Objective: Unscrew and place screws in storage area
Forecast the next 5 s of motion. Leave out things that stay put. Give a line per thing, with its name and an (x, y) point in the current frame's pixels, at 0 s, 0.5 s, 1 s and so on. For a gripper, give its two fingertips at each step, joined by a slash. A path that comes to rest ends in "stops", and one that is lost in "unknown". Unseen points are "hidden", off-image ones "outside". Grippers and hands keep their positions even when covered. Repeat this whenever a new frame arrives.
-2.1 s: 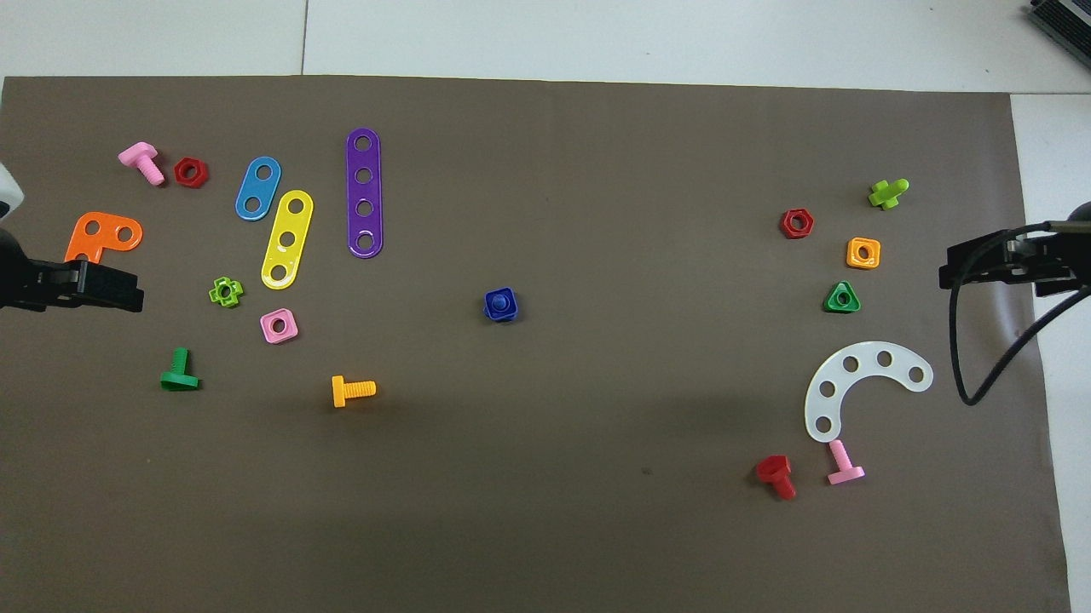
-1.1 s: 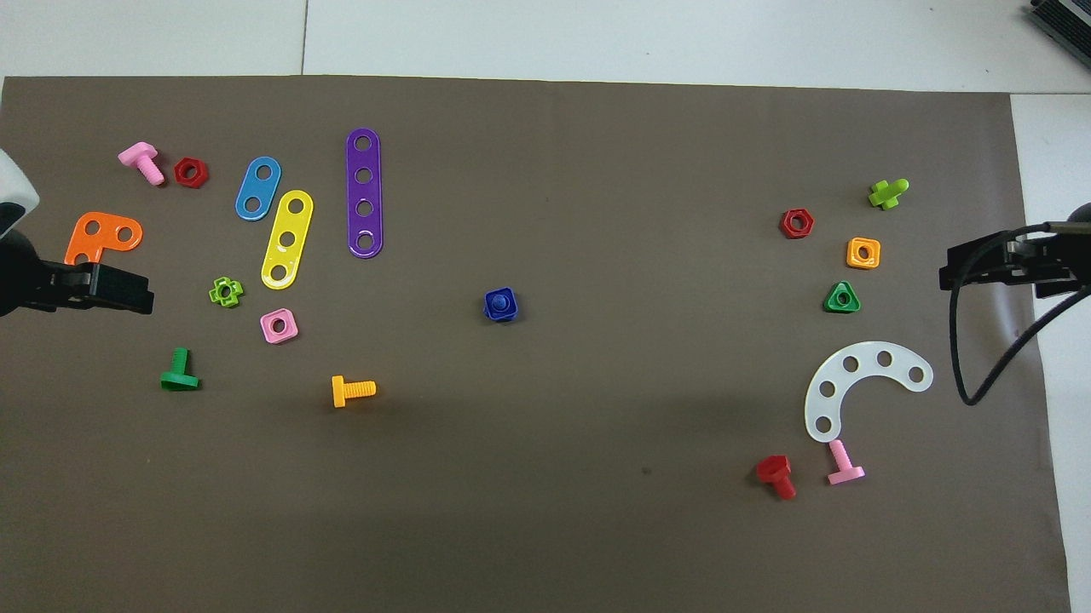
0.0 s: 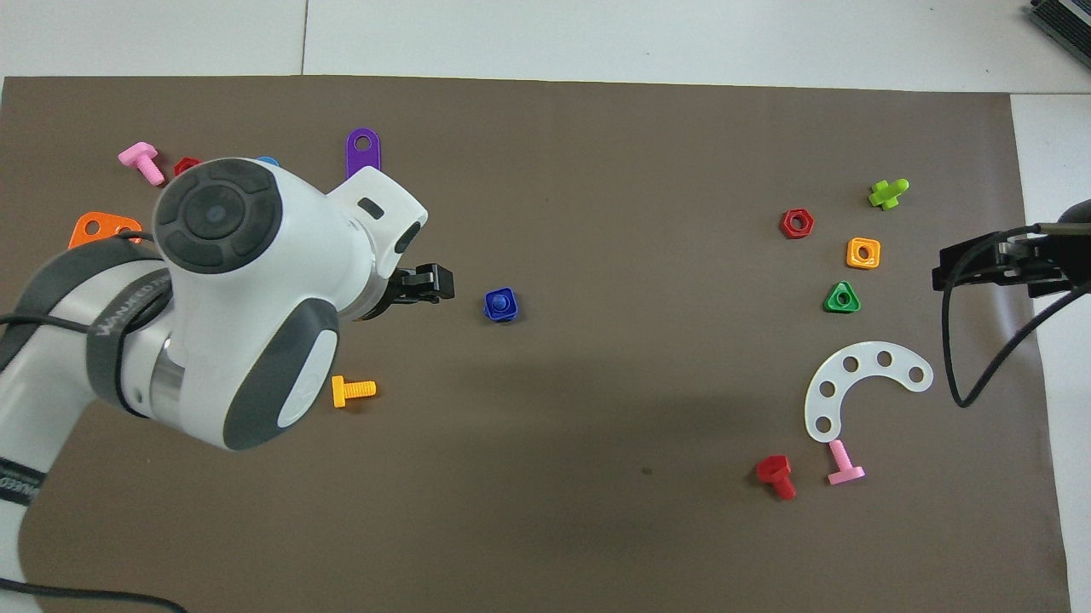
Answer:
robot's left gripper: (427, 291)/(351, 299) (503, 292)/(438, 300) (519, 282)/(462, 289) (528, 297)/(477, 302) (525, 303)/(479, 307) (522, 304)/(481, 308) (521, 303)/(482, 306) (520, 301)/(483, 305) (517, 301)/(486, 304) stops

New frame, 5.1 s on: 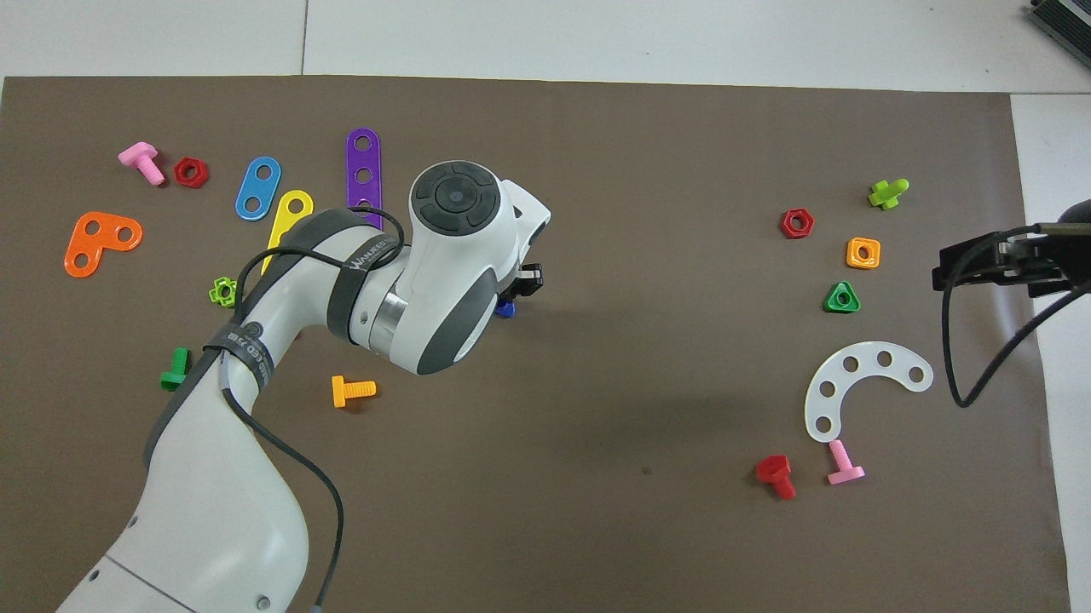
blue square nut: hidden (353, 257) (350, 273) (349, 293) stops
robot's left gripper: (507, 293)/(475, 296) (421, 254)/(389, 255) (358, 275)/(329, 271) (366, 293)/(320, 286) (320, 270)/(266, 262) (211, 288)/(159, 274) (128, 303)/(73, 290) (117, 306)/(54, 298) (122, 302)/(54, 300) (127, 298)/(51, 301) (127, 297)/(40, 301)
robot's right gripper: (1032, 285)/(941, 279) (1032, 285)/(941, 279) (1030, 279)/(939, 273) (884, 259)/(798, 258) (691, 236)/(619, 226) (549, 277)/(485, 272) (538, 287)/(482, 286) (524, 294)/(487, 294) (520, 296)/(488, 296) (511, 297)/(499, 297) (529, 277)/(516, 277)

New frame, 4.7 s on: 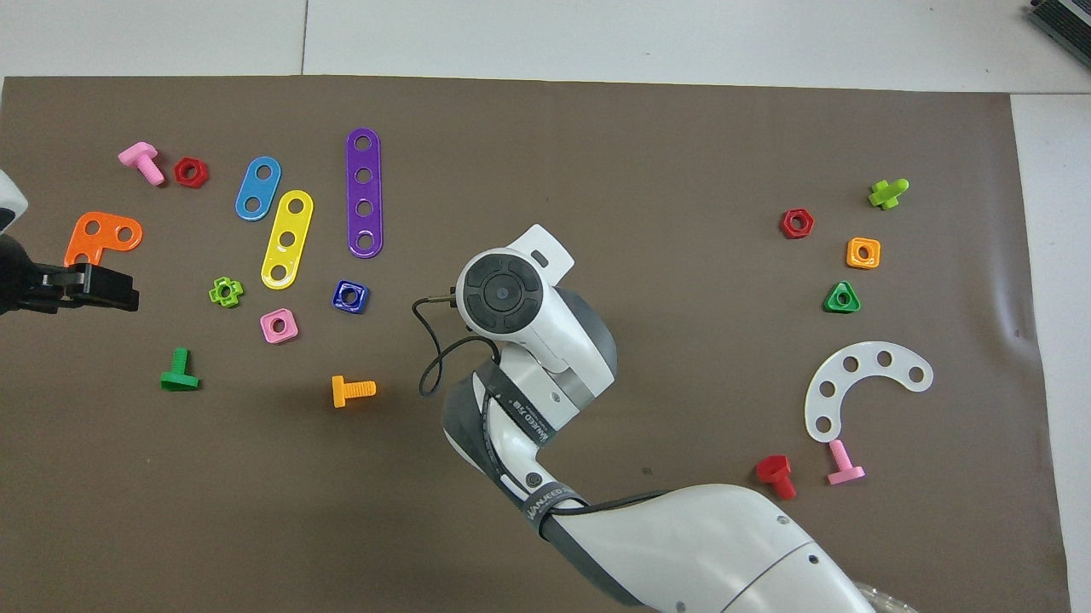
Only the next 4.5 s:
blue triangular-head screw: hidden hidden (707, 221) (781, 267) (788, 292) stops
robot's right gripper: (514, 294)/(502, 294) (579, 244)/(565, 244) (757, 214)/(743, 213) (797, 271)/(786, 270) (808, 287)/(788, 285) (888, 253)/(819, 245) (991, 292)/(905, 280) (1023, 306)/(930, 294) (1043, 299)/(947, 296) (1055, 300)/(959, 296)

